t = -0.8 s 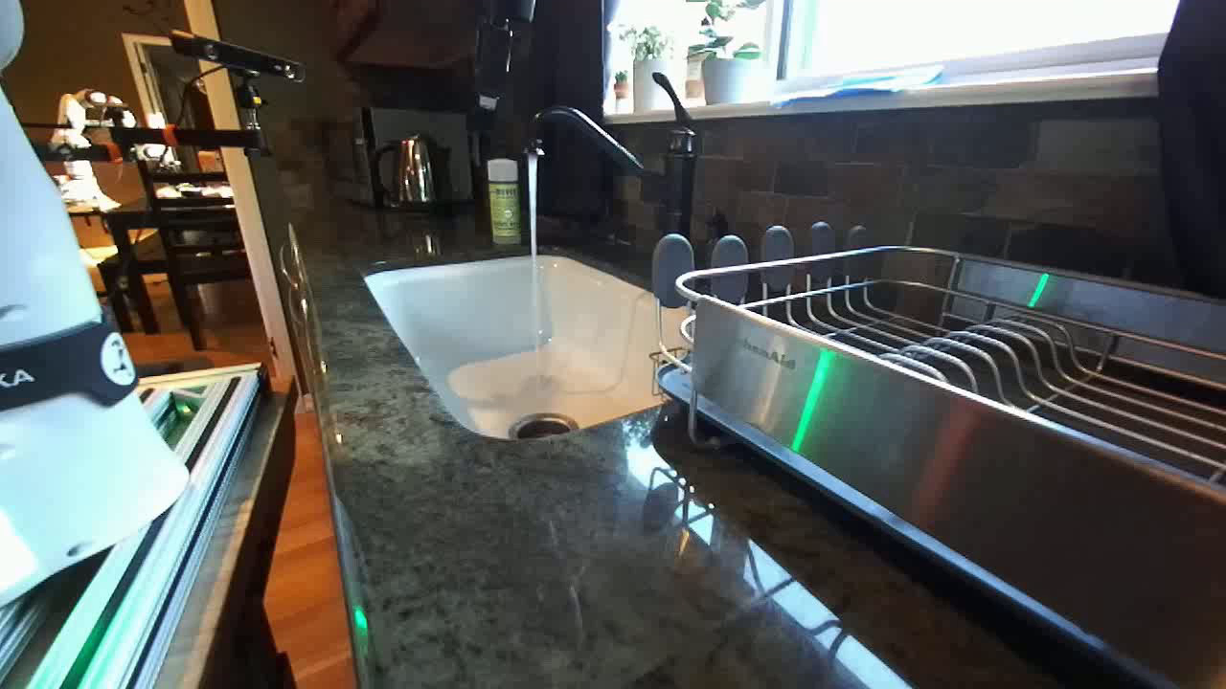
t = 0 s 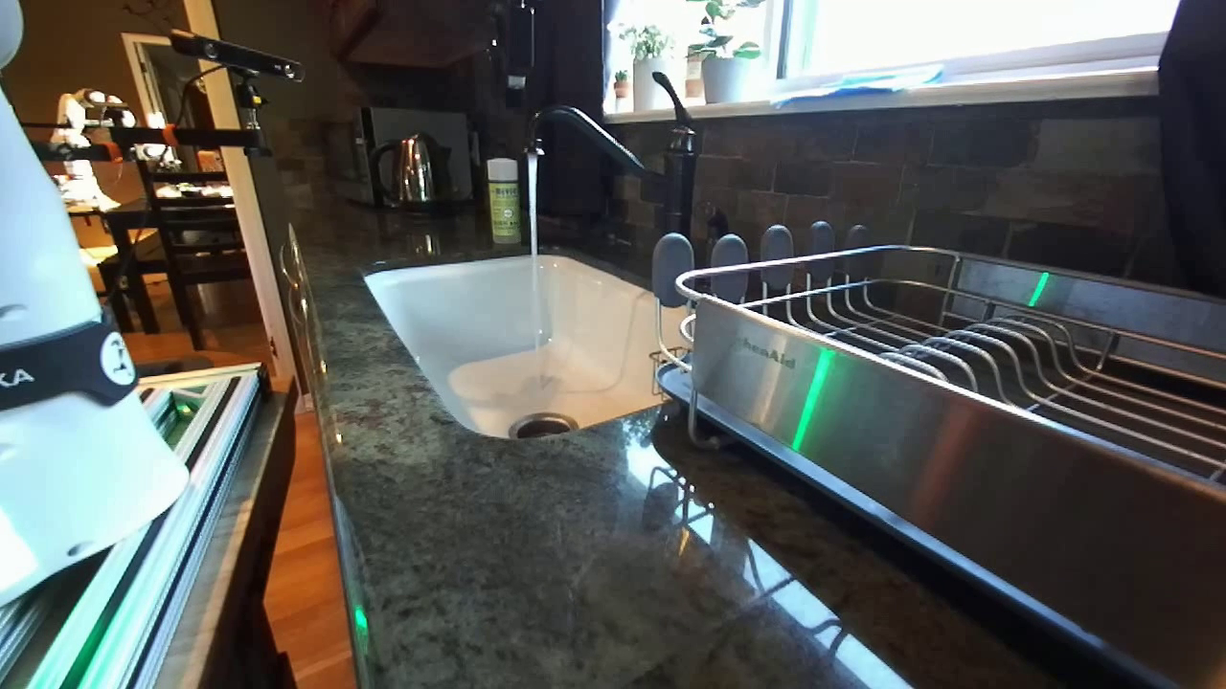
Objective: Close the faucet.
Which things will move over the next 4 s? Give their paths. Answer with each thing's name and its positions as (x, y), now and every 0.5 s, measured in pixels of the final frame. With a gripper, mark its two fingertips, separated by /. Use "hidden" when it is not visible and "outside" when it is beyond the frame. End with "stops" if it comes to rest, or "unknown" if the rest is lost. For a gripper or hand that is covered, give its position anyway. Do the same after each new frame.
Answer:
black robot gripper: (511, 90)/(521, 90) (571, 70)/(582, 71) (630, 50)/(644, 52) (661, 73)/(669, 71) (661, 82)/(669, 80) (658, 72)/(666, 71) (656, 61)/(663, 61) (615, 37)/(623, 37) (568, 11)/(577, 11)

